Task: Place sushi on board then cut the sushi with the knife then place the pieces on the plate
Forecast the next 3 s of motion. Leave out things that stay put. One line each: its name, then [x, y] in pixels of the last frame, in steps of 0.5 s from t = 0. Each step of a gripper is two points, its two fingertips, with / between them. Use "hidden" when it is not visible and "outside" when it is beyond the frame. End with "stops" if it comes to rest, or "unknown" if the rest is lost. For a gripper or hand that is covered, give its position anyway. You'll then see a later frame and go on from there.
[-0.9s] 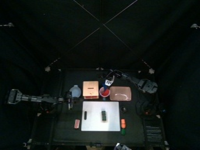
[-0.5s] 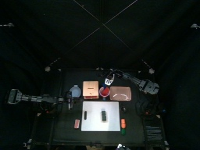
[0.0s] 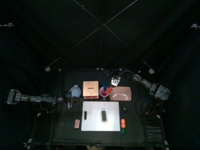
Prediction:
red plastic knife: [109, 90] [111, 94] [108, 100] [107, 102] [106, 106] [105, 108] [104, 108]
left gripper: [84, 100]/[84, 99] [84, 99]/[84, 98] [84, 99]/[84, 98] [87, 101]/[87, 100] [92, 106]/[92, 102] [95, 109]/[95, 104] [97, 110]/[97, 105]
right gripper: [113, 88]/[112, 86] [114, 94]/[114, 92] [112, 100]/[112, 99] [111, 103]/[111, 101] [109, 106]/[109, 105] [108, 108]/[108, 107] [108, 108]/[108, 107]

